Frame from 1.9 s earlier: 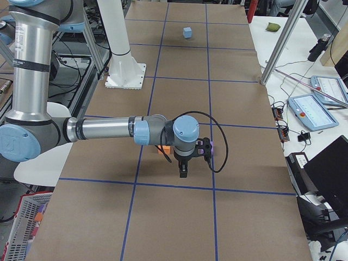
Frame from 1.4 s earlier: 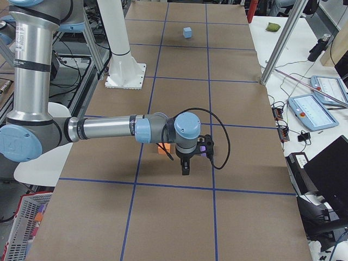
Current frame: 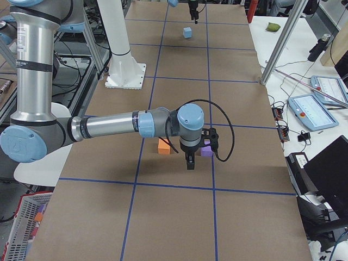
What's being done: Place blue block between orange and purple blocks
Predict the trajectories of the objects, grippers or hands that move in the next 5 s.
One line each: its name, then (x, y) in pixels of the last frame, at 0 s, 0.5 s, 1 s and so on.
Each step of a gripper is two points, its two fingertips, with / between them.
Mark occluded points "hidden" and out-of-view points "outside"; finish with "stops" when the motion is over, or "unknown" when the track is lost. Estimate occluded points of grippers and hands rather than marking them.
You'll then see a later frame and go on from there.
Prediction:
light blue block: (187, 33) (187, 33) (187, 33) (187, 33) (188, 33) (192, 34) (194, 42) (193, 55) (192, 68) (191, 74) (191, 75)
robot's left gripper: (192, 21)/(195, 25) (187, 27)/(190, 32) (185, 29)/(187, 34) (184, 30)/(186, 36) (184, 32)/(186, 36) (187, 32)/(188, 35) (190, 42)/(191, 46) (188, 58)/(188, 62) (191, 70)/(192, 75) (189, 74)/(189, 79) (190, 71)/(190, 79)
robot's right gripper: (188, 147)/(190, 166) (189, 147)/(191, 165) (189, 147)/(191, 165) (189, 147)/(191, 166) (189, 147)/(191, 166) (189, 147)/(190, 165) (187, 148)/(188, 167) (186, 146)/(188, 165) (187, 145)/(188, 164) (188, 140)/(190, 159) (197, 116)/(198, 134)

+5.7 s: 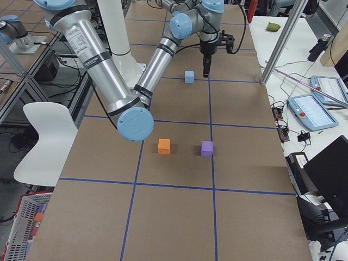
light blue block: (189, 77) (189, 77) (189, 77) (189, 77) (189, 77) (189, 77) (189, 76) (189, 76) (191, 82) (194, 92) (197, 104)
robot's left gripper: (200, 45)/(200, 51) (201, 25)/(199, 31) (202, 19)/(200, 25) (202, 18)/(200, 24) (202, 18)/(200, 24) (202, 18)/(200, 24) (202, 18)/(200, 25) (202, 19)/(200, 25) (203, 18)/(201, 24) (204, 12)/(202, 18) (202, 8)/(200, 14)
robot's right gripper: (206, 65)/(206, 78) (197, 53)/(197, 63) (194, 62)/(196, 70) (193, 64)/(195, 72) (192, 67)/(194, 75) (190, 71)/(192, 78) (189, 74)/(191, 81) (189, 75)/(190, 81) (190, 70)/(191, 76) (196, 80)/(197, 86) (196, 102)/(197, 110)

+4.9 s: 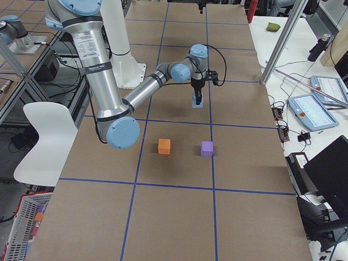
light blue block: (197, 101) (194, 124) (190, 133) (186, 140) (184, 145) (183, 146) (183, 146) (183, 146) hidden hidden hidden
robot's left gripper: (203, 8)/(200, 15) (201, 8)/(198, 14) (201, 8)/(198, 14) (201, 8)/(198, 14) (201, 8)/(198, 14) (201, 8)/(198, 14) (201, 8)/(198, 14) (201, 7)/(198, 14) outside/(201, 5) outside outside
robot's right gripper: (197, 98)/(198, 105) (194, 121)/(195, 129) (191, 134)/(190, 142) (185, 141)/(185, 149) (184, 140)/(184, 149) (184, 142)/(183, 150) (185, 138)/(184, 151) (187, 130)/(187, 143) (189, 138)/(192, 153) (182, 154)/(186, 173) (180, 161)/(182, 180)

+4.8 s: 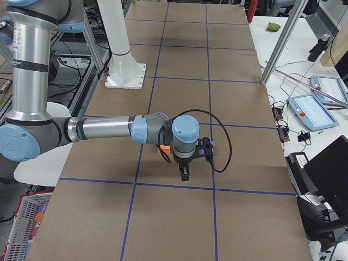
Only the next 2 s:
robot's right gripper: (181, 157)/(184, 177) (179, 163)/(181, 182) (182, 164)/(183, 183) stops

